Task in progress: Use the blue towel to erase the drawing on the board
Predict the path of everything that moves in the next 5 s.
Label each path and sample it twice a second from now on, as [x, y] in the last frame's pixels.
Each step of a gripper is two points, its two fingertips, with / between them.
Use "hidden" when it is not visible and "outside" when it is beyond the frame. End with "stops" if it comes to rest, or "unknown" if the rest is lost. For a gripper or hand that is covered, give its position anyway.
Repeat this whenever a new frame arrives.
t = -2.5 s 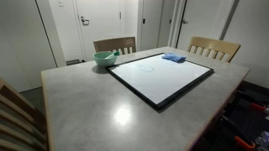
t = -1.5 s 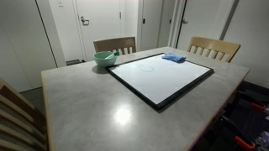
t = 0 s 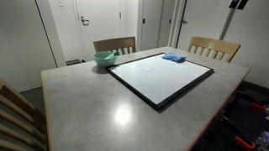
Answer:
gripper: [239, 9]/[233, 8] [226, 18]/[220, 17] [212, 26]/[206, 26] [204, 31]/[197, 31] [200, 35]/[193, 35] [199, 35]/[192, 35] [195, 39]/[189, 40] [186, 45]/[181, 48] [180, 51]/[176, 53] [177, 55]/[173, 56] [177, 57]/[173, 59]

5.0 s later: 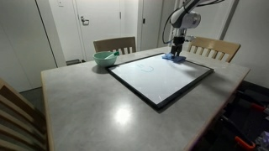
blue towel: [174, 57] [174, 57] [173, 57] [172, 58] [170, 59] [166, 60] [161, 61] [159, 62] [153, 64] [146, 67] [139, 71]
black-framed whiteboard: [160, 75] [160, 75] [160, 75] [160, 75] [160, 75] [157, 77] [153, 78] [151, 79] stops
gripper: [177, 57]/[173, 59] [176, 58]/[174, 59] [175, 58]/[174, 59] [174, 59]/[173, 60] [172, 60]/[172, 60] [169, 61]/[168, 61] [162, 62]/[160, 62] [160, 62]/[159, 62] [155, 64]/[154, 65] [148, 67]/[146, 68] [139, 72]/[138, 73]

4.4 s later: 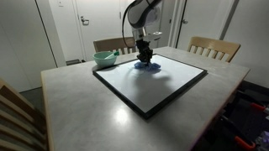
blue towel: [148, 66] [140, 71] [133, 75] [140, 71] [150, 66] [149, 67] [145, 70] [141, 73] [145, 70] [149, 67] [145, 69]
gripper: [149, 66]/[148, 67] [141, 71]/[140, 72] [134, 75]/[133, 76] [136, 74]/[135, 75] [152, 67]/[151, 67] [153, 67]/[152, 67] [147, 71]/[146, 72] [142, 74]/[141, 75] [147, 72]/[146, 72] [151, 67]/[150, 68] [147, 69]/[146, 70]

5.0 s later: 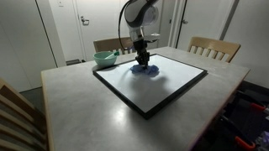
blue towel: [145, 69] [136, 72] [128, 72] [129, 70] [136, 66] [143, 62] [137, 62] [132, 63] [137, 62] [147, 60] [157, 58]
black-framed whiteboard: [150, 79] [150, 79] [150, 79] [152, 78] [153, 75] [155, 73] stops
gripper: [147, 69]/[146, 70] [138, 73]/[137, 73] [131, 72]/[130, 73] [127, 70]/[126, 71] [140, 63]/[138, 64] [146, 61]/[145, 61] [140, 62]/[139, 63] [134, 64]/[132, 65] [138, 62]/[136, 63] [150, 59]/[149, 60] [159, 57]/[158, 58]

